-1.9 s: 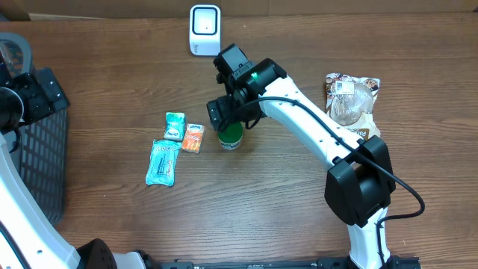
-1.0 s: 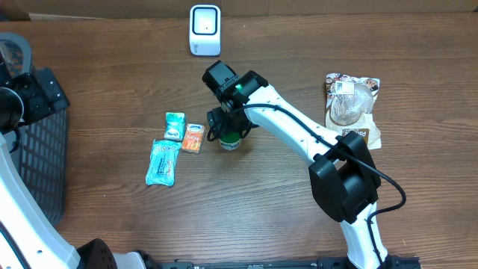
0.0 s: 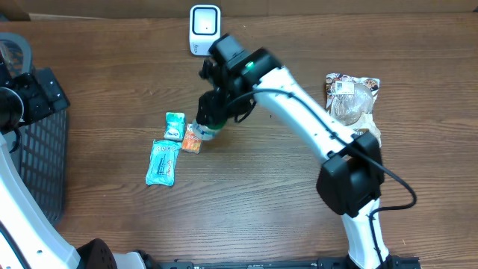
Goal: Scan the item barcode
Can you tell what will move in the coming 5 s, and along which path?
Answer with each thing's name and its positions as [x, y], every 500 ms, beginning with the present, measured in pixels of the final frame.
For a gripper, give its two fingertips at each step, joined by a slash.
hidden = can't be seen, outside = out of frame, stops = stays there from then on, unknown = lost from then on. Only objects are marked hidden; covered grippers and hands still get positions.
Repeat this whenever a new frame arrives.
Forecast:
jar with green lid: [208, 126] [232, 100] [247, 86] [234, 54] [215, 16] [209, 2] [212, 5] [204, 6] hidden [254, 105] [306, 114]
robot's right gripper: [205, 122]/[221, 115] [235, 94]/[240, 93] [257, 85]/[260, 82] [228, 66]/[242, 55] [198, 10]/outside [211, 12]/outside [216, 17]/outside [204, 20]/[209, 3] [209, 41]/[224, 25] [253, 110]/[270, 101] [313, 109]/[331, 104]

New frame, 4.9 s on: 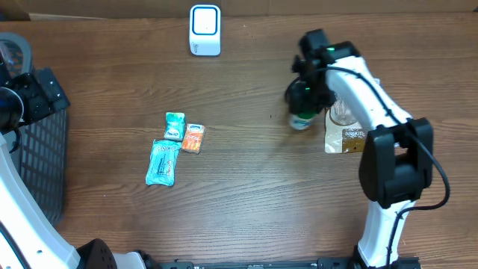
jar with green lid: [302, 114] [323, 111] [335, 108] stops
white and brown snack pouch: [353, 113] [368, 114] [377, 114] stops
small orange tissue pack: [193, 138] [193, 138] [193, 138] [193, 138] [193, 138] [193, 138] [195, 139] [199, 140] [201, 120] [209, 97] [221, 68]
robot's right gripper: [301, 110]/[319, 105] [328, 108]/[354, 102] [311, 89]/[347, 84] [251, 83]/[276, 81] [207, 139]/[221, 140] [196, 144]/[208, 145] [194, 145]/[204, 146] [201, 154]/[201, 154] [209, 135]/[209, 135] [216, 118]/[216, 119] [247, 96]/[247, 96]

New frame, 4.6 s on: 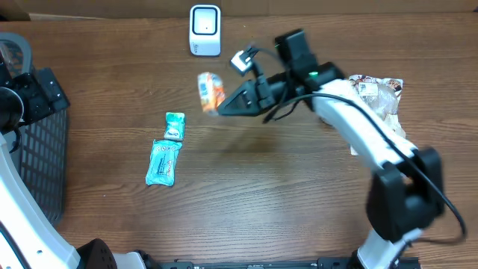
small orange tissue pack: [211, 93] [223, 62] [234, 32] [226, 14] [203, 4] [199, 11] [203, 11] [206, 11] hidden hidden [321, 105]
robot's right gripper: [221, 113]/[221, 113] [244, 97]/[244, 97] [242, 89]/[242, 89] [229, 5]/[229, 5] [220, 15]/[220, 15] [213, 14]/[213, 14] [225, 19]/[225, 19] [220, 12]/[220, 12] [220, 18]/[220, 18] [288, 66]/[289, 66] [328, 103]/[328, 103]

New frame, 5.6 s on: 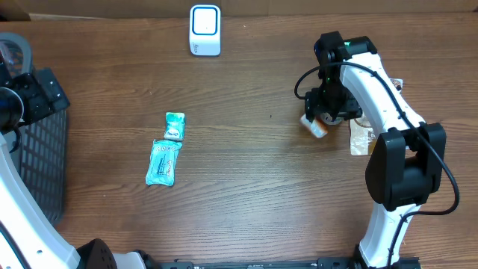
small orange tissue pack: [314, 126] [310, 129] [307, 132] [306, 132] [306, 132] [306, 132] hidden hidden hidden hidden [306, 132]
small teal tissue pack: [175, 126] [175, 126] [175, 126] [175, 126] [174, 127] [181, 127] [204, 122] [208, 134] [216, 135] [216, 133] [216, 123]
robot's right gripper: [314, 122]/[345, 119] [255, 100]/[278, 100] [193, 117]/[207, 117] [177, 135]/[189, 133] [182, 131]/[189, 130] [186, 138]/[186, 138] [214, 120]/[214, 120] [216, 131]/[216, 131] [210, 133]/[219, 123] [202, 147]/[203, 147] [232, 133]/[233, 133]

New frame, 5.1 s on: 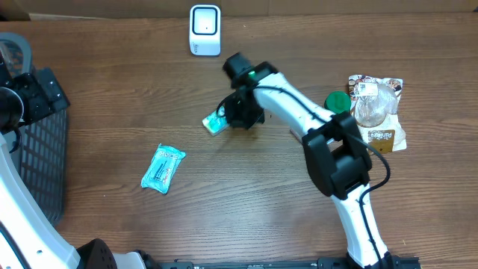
small teal tissue pack: [217, 121] [217, 120] [216, 120] [208, 122] [204, 124] [202, 126] [197, 126] [196, 127] [193, 122] [199, 100] [204, 76]
robot's right gripper: [235, 122]/[237, 122] [218, 102]/[220, 102] [252, 102]/[253, 102] [220, 112]/[221, 112] [218, 107]/[223, 106] [215, 130]/[222, 127] [205, 133]/[214, 128] [203, 131]/[208, 129] [200, 138]/[200, 138] [207, 110]/[207, 110] [220, 90]/[220, 90]

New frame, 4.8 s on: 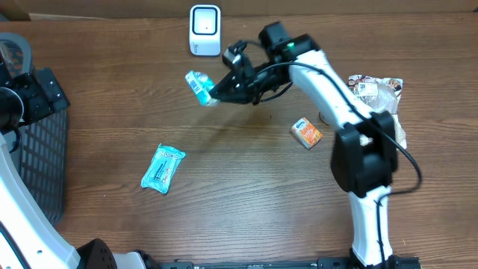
small teal tissue pack: [202, 88] [209, 57] [216, 26] [220, 2] [212, 7] [204, 11] [207, 11] hidden [205, 10] hidden [279, 89]
robot's right gripper: [213, 98]/[213, 98] [221, 91]/[221, 91] [222, 79]/[222, 79] outside [217, 13]/[217, 13] [215, 18]/[215, 18] [216, 16]/[216, 16] [216, 20]/[216, 20] [214, 14]/[214, 14] [231, 23]/[231, 23] [291, 95]/[291, 95]

